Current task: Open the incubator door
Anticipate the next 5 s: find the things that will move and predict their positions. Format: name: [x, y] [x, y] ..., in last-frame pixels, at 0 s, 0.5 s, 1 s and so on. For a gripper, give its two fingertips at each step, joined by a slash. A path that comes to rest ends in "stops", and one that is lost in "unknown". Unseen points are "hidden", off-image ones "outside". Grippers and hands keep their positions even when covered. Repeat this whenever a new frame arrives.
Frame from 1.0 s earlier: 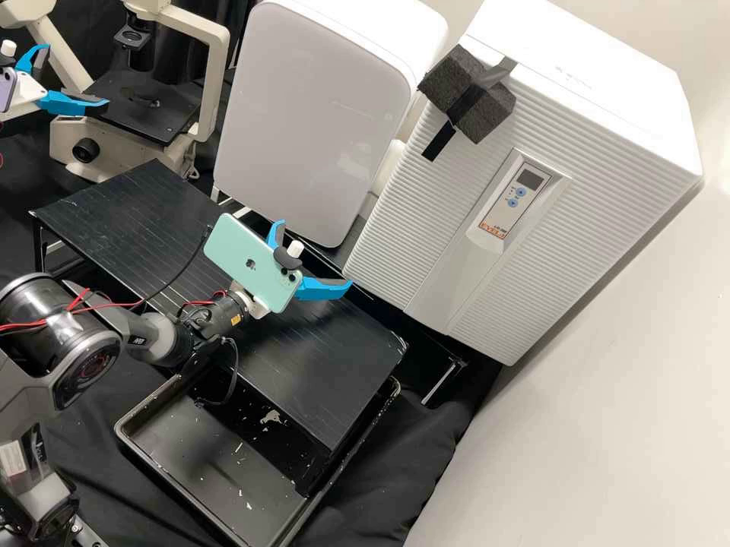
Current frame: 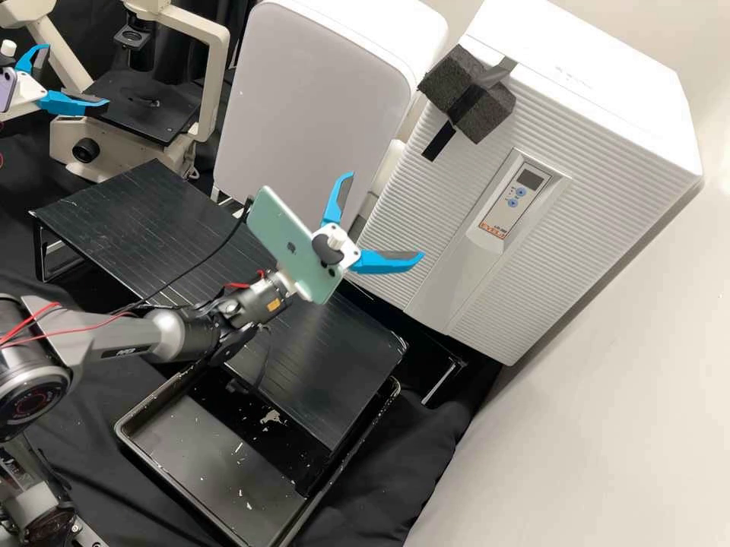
right gripper: [352, 173]/[423, 254] [381, 160]/[448, 239] [389, 165]/[451, 240] [394, 166]/[446, 227] [394, 169]/[438, 219] [391, 167]/[435, 218] [387, 162]/[435, 221] [393, 168]/[444, 233] [394, 169]/[444, 229] [392, 172]/[437, 226] [390, 175]/[429, 222]

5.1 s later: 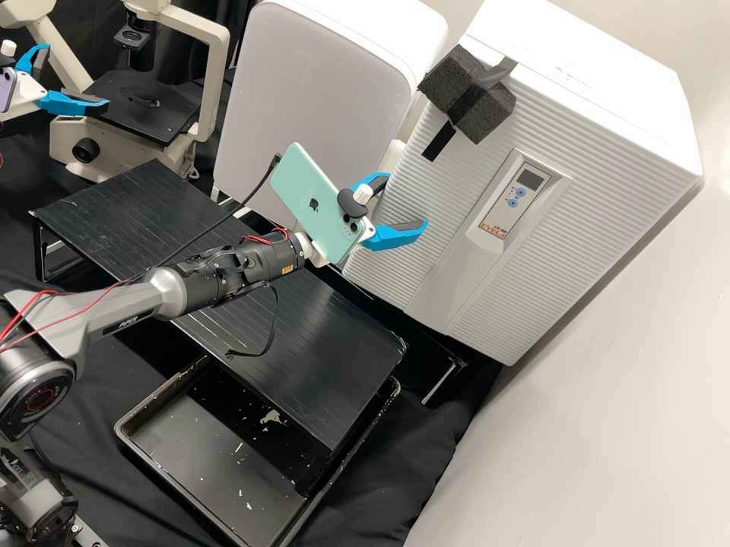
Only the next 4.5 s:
white ribbed incubator door: [506, 212] [506, 212] [506, 212] [506, 213] [510, 229] [517, 254] [524, 280] [521, 278] stops
right gripper: [390, 175]/[428, 221] [394, 168]/[441, 230] [396, 163]/[446, 225] [395, 165]/[439, 216] [394, 202]/[426, 246] [393, 262]/[410, 301] [392, 321]/[394, 357] [385, 290]/[394, 331] [378, 259]/[394, 305] [372, 234]/[395, 285]

